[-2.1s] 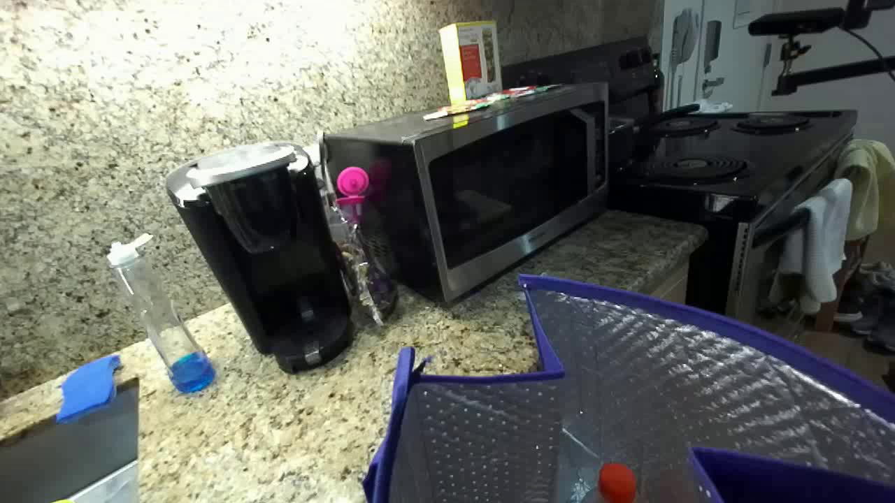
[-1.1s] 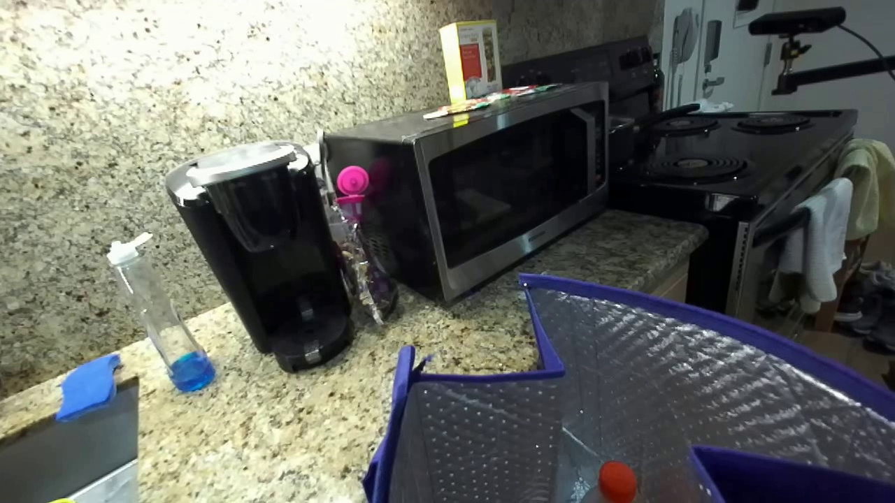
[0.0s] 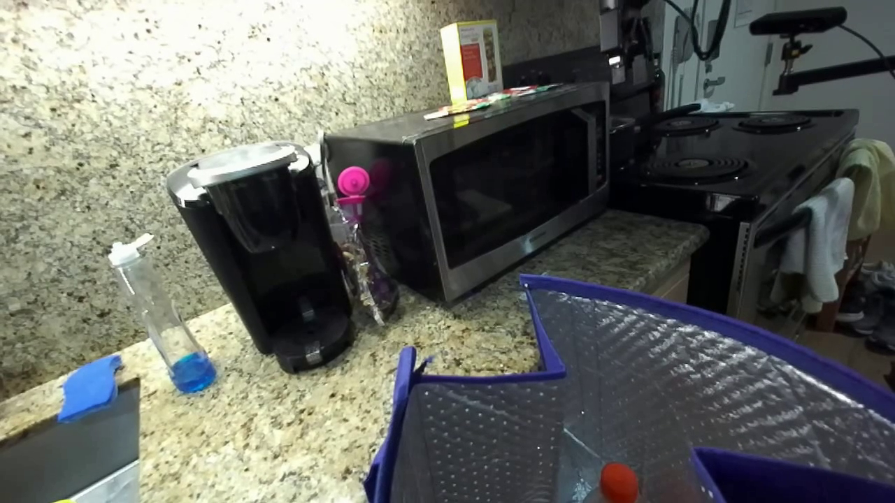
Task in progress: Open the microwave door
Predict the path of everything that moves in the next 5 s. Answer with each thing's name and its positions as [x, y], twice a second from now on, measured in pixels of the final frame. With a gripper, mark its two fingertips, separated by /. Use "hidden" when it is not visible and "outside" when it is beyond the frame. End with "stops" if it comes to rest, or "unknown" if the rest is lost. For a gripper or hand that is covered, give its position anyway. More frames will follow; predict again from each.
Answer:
black robot gripper: [618, 102]/[653, 95] [602, 105]/[634, 99] [586, 109]/[616, 103] [565, 117]/[602, 110] [561, 118]/[601, 111] [572, 121]/[608, 114] [583, 124]/[615, 117] [599, 131]/[630, 124] [617, 141]/[649, 133] [616, 138]/[650, 130] [612, 132]/[647, 124]

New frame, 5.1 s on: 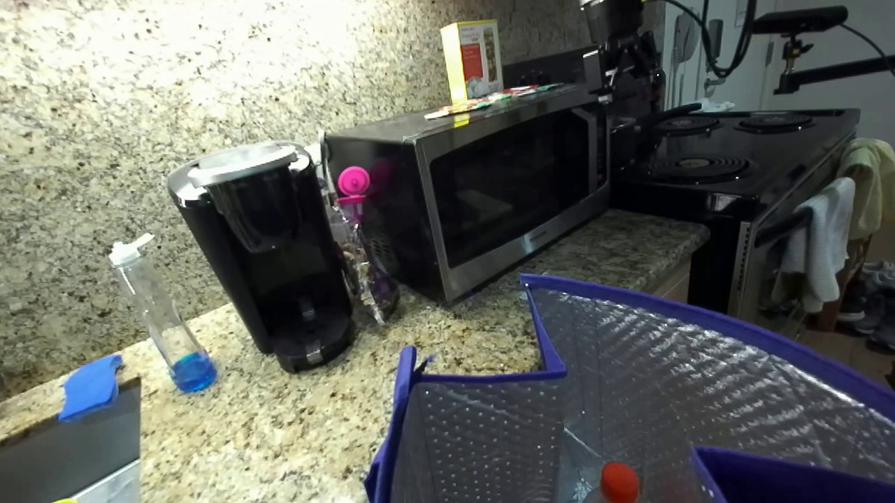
stainless steel microwave door: [517, 183] [517, 183] [517, 183] [519, 183] [525, 186] [532, 188] [541, 192] [551, 195] stops
black robot gripper: [611, 131]/[646, 123] [589, 139]/[619, 128] [581, 144]/[606, 132] [587, 147]/[611, 134] [605, 147]/[630, 134] [617, 147]/[643, 134] outside outside outside [680, 77]/[702, 86] [634, 94]/[671, 100]

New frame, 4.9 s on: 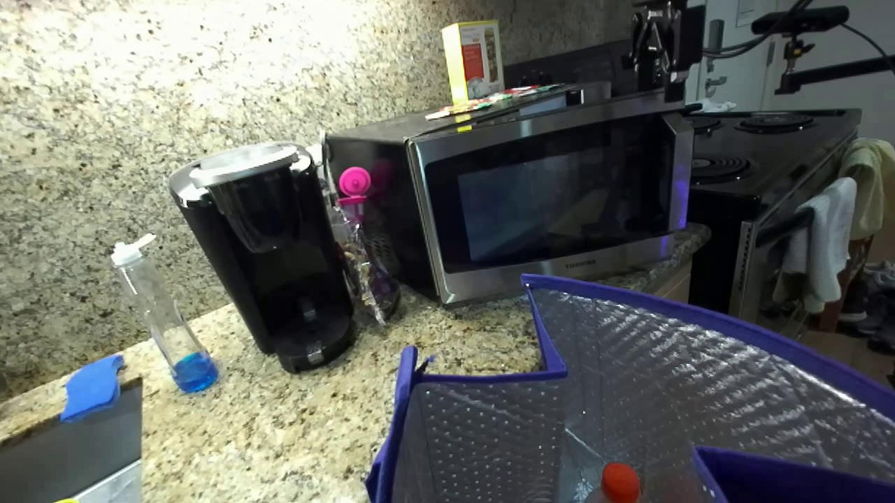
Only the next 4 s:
stainless steel microwave door: [555, 197] [559, 201] [563, 205] [567, 209] [572, 217] stops
black robot gripper: [636, 92]/[670, 98] [629, 101]/[675, 104] [622, 109]/[680, 111] [614, 118]/[684, 118] [587, 122]/[673, 124] [587, 117]/[672, 121] [585, 68]/[666, 87] outside outside

